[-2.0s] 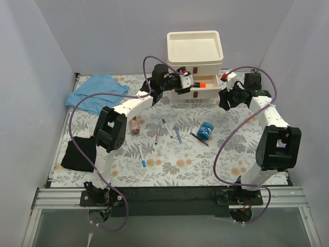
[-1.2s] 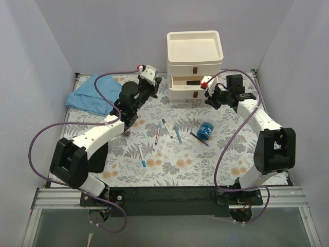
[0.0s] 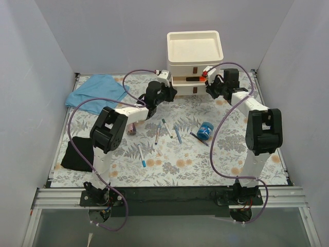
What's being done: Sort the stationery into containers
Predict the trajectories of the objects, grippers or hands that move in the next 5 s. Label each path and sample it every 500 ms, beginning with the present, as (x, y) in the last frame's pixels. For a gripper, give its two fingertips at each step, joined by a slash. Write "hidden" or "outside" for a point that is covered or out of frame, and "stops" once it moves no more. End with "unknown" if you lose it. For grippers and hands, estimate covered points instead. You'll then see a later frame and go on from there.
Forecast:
cream middle drawer: (194, 83) (193, 78) stops
robot's left gripper: (176, 91)/(176, 91) (173, 83)/(174, 83) (169, 86)/(169, 86) (166, 82)/(167, 82) (167, 86)/(168, 86) (168, 80)/(168, 80) (163, 84)/(164, 84) (141, 84)/(153, 83) (139, 98)/(151, 98) (138, 96)/(150, 96) (138, 95)/(150, 95)
robot's right gripper: (207, 90)/(207, 90) (206, 80)/(206, 80) (208, 82)/(208, 82) (218, 77)/(218, 77) (220, 82)/(220, 82) (216, 79)/(216, 79) (214, 83)/(215, 83) (186, 84)/(198, 79) (193, 72)/(203, 71) (190, 71)/(200, 69) (196, 72)/(196, 72)

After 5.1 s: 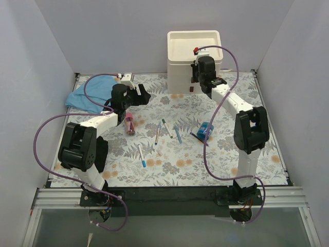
cream top drawer: (194, 65) (195, 72) (195, 77) stops
white pen with grey-blue cap: (158, 134) (158, 134) (158, 134) (158, 134) (158, 134) (158, 134) (160, 135) (160, 134) (160, 134) (161, 133) (167, 121)
robot's left gripper: (138, 95)/(150, 95) (138, 97)/(150, 97) (138, 100)/(150, 100) (140, 102)/(151, 102) (145, 110)/(154, 110) (152, 119)/(160, 120) (154, 123)/(161, 126) (153, 124)/(160, 127) (157, 128)/(163, 130) (160, 130)/(161, 131) (174, 111)/(176, 112)
robot's right gripper: (197, 73)/(197, 73) (197, 80)/(197, 80) (197, 89)/(197, 89) (192, 95)/(205, 90) (200, 114)/(216, 106) (204, 116)/(220, 108) (207, 117)/(222, 110) (208, 117)/(223, 110) (208, 117)/(223, 111) (209, 117)/(225, 110) (213, 116)/(229, 110)

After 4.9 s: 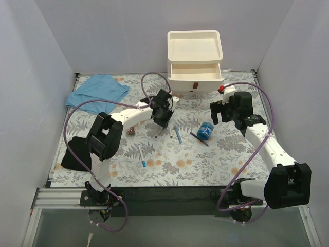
white pen with grey-blue cap: (163, 130) (176, 97) (183, 70) (189, 60) (190, 70) (189, 76) stops
robot's left gripper: (165, 126)/(166, 127) (180, 94)/(181, 95) (184, 60)/(186, 62) (189, 61)/(190, 63) (184, 58)/(192, 68) (170, 65)/(182, 81) (162, 118)/(168, 120) (162, 126)/(167, 126) stops
robot's right gripper: (212, 116)/(228, 110) (214, 116)/(230, 111) (215, 119)/(230, 113) (215, 119)/(231, 113) (216, 121)/(231, 115) (217, 121)/(232, 116) (216, 122)/(231, 117) (216, 129)/(231, 124) (216, 129)/(231, 124) (218, 130)/(233, 127) (220, 129)/(235, 127)

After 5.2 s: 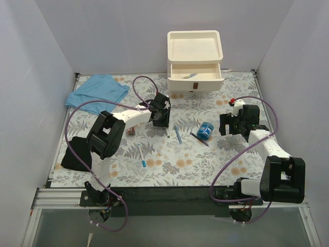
white marker with green cap: (167, 128) (164, 130) (159, 128) (174, 94) (183, 72) (189, 69) (190, 76) stops
robot's left gripper: (162, 126)/(167, 127) (164, 128)/(166, 129) (160, 127)/(162, 128) (173, 94)/(174, 97) (184, 69)/(186, 71) (185, 61)/(190, 68) (168, 57)/(180, 67) (172, 116)/(170, 129) (172, 127)/(167, 135) (176, 129)/(171, 135) (179, 127)/(175, 131)
robot's right gripper: (220, 129)/(235, 127) (221, 128)/(236, 124) (222, 126)/(237, 123) (223, 124)/(238, 120) (223, 126)/(239, 121) (223, 127)/(239, 122) (223, 131)/(238, 127) (219, 134)/(234, 129) (217, 135)/(230, 129) (216, 139)/(229, 132) (216, 139)/(229, 132)

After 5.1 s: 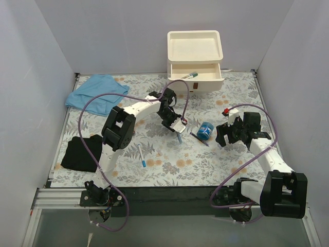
light blue pen: (178, 135) (181, 136) (181, 138) (186, 122) (194, 97) (201, 74) hidden hidden hidden hidden hidden
robot's left gripper: (179, 126)/(175, 131) (179, 130)/(176, 133) (178, 138)/(175, 140) (177, 141)/(176, 142) (188, 97)/(187, 99) (198, 73)/(198, 74) (196, 59)/(199, 72) (150, 65)/(161, 74) (128, 133)/(134, 131) (131, 156)/(137, 154) (137, 152)/(145, 149)
robot's right gripper: (216, 139)/(229, 133) (217, 139)/(229, 131) (216, 138)/(227, 131) (220, 129)/(232, 121) (221, 127)/(234, 120) (221, 128)/(234, 121) (221, 133)/(234, 126) (220, 133)/(233, 126) (219, 127)/(232, 121) (218, 127)/(230, 123) (217, 133)/(229, 128)

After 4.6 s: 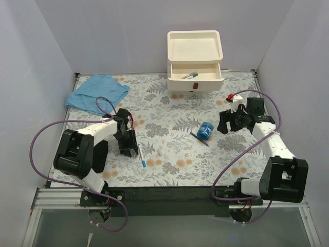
white marker with bright blue cap: (142, 156) (142, 156) (146, 152) (161, 114) (183, 53) (188, 65) (187, 74) stops
robot's left gripper: (132, 156)/(138, 154) (137, 151)/(145, 149) (144, 148)/(146, 148) (162, 102)/(164, 102) (183, 46)/(185, 46) (186, 56)/(191, 57) (183, 60)/(191, 64) (176, 93)/(175, 110) (183, 120)/(179, 132) (186, 130)/(183, 138) (193, 128)/(189, 135)
robot's right gripper: (218, 129)/(230, 124) (217, 133)/(229, 128) (217, 133)/(229, 128) (218, 130)/(230, 125) (220, 129)/(232, 124) (221, 129)/(234, 123) (220, 130)/(233, 124) (218, 133)/(227, 124) (217, 136)/(226, 126) (217, 137)/(225, 127) (217, 137)/(225, 129)

